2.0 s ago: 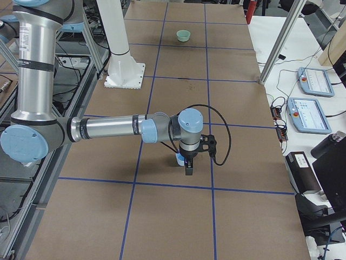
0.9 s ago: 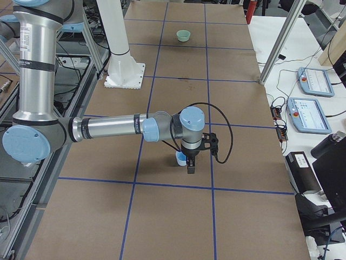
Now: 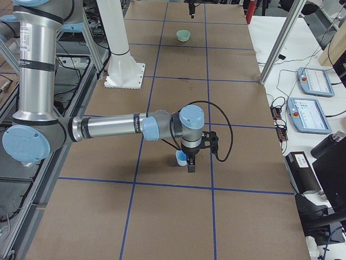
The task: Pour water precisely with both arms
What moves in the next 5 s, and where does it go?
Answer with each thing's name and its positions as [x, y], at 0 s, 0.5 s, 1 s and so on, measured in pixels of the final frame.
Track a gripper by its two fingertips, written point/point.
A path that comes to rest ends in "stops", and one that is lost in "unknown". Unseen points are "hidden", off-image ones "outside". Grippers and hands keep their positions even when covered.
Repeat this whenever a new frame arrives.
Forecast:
pale green bowl: [183, 36] [183, 36] [183, 36] [182, 36] [186, 42] [191, 50] [194, 58] [200, 70] [202, 75] stops
robot's left gripper: [188, 16]/[190, 20] [181, 26]/[182, 30] [177, 31]/[178, 35] [177, 35]/[178, 36] [184, 33]/[184, 33] [186, 42]/[186, 42] [190, 62]/[190, 62] [195, 70]/[195, 71] [196, 72]/[196, 72] [199, 65]/[204, 70] [200, 56]/[206, 61]
robot's right gripper: [189, 152]/[191, 170] [189, 152]/[190, 170] [189, 152]/[190, 170] [189, 152]/[191, 170] [190, 150]/[191, 168] [189, 151]/[191, 169] [188, 152]/[190, 169] [188, 152]/[190, 170] [189, 152]/[190, 169] [196, 144]/[198, 162] [183, 147]/[181, 163]

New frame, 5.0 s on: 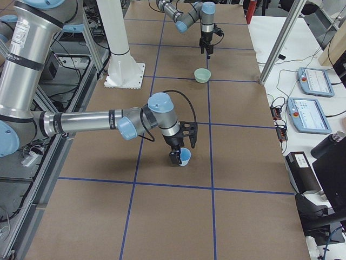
robot's right gripper: [183, 147]/[181, 163] [173, 146]/[168, 160] [171, 143]/[167, 156] [173, 146]/[168, 159] [177, 148]/[174, 161] [179, 149]/[175, 162] [181, 150]/[177, 162] [181, 153]/[177, 165] [181, 155]/[178, 167] [181, 155]/[178, 167] [183, 153]/[180, 165]

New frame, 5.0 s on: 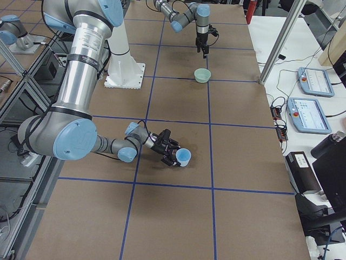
light blue cup: [183, 157] [183, 157] [183, 157] [185, 157] [187, 157] [188, 157] [202, 135] [218, 110] [223, 90] [217, 76] [207, 65]
robot's left gripper: [197, 54]/[202, 60] [197, 54]/[202, 60] [196, 54]/[202, 60] [196, 54]/[202, 60] [196, 54]/[202, 60] [196, 54]/[202, 60] [197, 53]/[202, 59] [197, 48]/[201, 53] [198, 39]/[201, 44] [201, 30]/[202, 36] [202, 25]/[202, 31]
robot's right gripper: [183, 153]/[180, 165] [185, 153]/[182, 165] [187, 153]/[184, 165] [188, 153]/[185, 166] [190, 155]/[186, 167] [195, 155]/[194, 165] [206, 146]/[207, 156] [219, 114]/[223, 122] [222, 84]/[228, 91] [212, 68]/[218, 74] [204, 62]/[210, 67]

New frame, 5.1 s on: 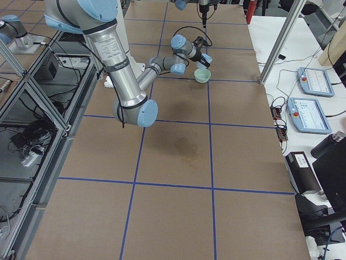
light blue cup: [204, 62] [202, 65] [199, 68] [197, 71] [197, 71] [196, 71] [194, 71] [196, 69] [198, 69] [200, 76] [203, 86]
robot's right gripper: [203, 61]/[209, 66] [198, 67]/[205, 71] [195, 71]/[201, 75] [196, 70]/[202, 74] [196, 73]/[202, 75] [194, 73]/[201, 75] [193, 74]/[200, 75] [195, 71]/[201, 72] [198, 70]/[204, 73] [202, 68]/[205, 74] [206, 90]/[205, 98]

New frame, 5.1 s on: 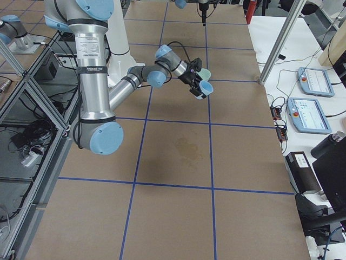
light blue cup: [204, 89] [195, 107] [185, 125] [179, 139] [177, 141] [176, 144] [176, 146] stops
robot's right gripper: [204, 100]/[203, 108] [195, 135]/[193, 145] [187, 138]/[186, 148] [183, 137]/[182, 147] [182, 140]/[181, 149] [182, 142]/[180, 151] [181, 143]/[180, 153] [181, 141]/[179, 154] [180, 140]/[179, 153] [180, 139]/[179, 152] [179, 136]/[179, 149]

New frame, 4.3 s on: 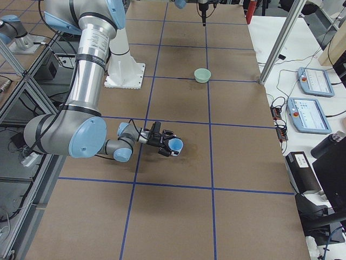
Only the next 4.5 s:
pale green bowl: [202, 75] [202, 75] [202, 75] [202, 75] [202, 75] [202, 75] [202, 75] [202, 75] [204, 70] [209, 58]
robot's left gripper: [201, 21]/[201, 28] [202, 21]/[201, 28] [203, 24]/[203, 30] [202, 33]/[203, 38] [202, 43]/[204, 47] [202, 57]/[204, 61] [198, 66]/[200, 70] [199, 71]/[201, 75] [200, 74]/[200, 74] [207, 62]/[207, 62]
robot's right gripper: [180, 140]/[179, 153] [179, 138]/[178, 151] [181, 133]/[181, 146] [187, 136]/[189, 149] [201, 141]/[204, 155] [208, 146]/[212, 161] [205, 155]/[210, 172] [203, 162]/[208, 179] [202, 163]/[207, 180] [200, 163]/[205, 181]

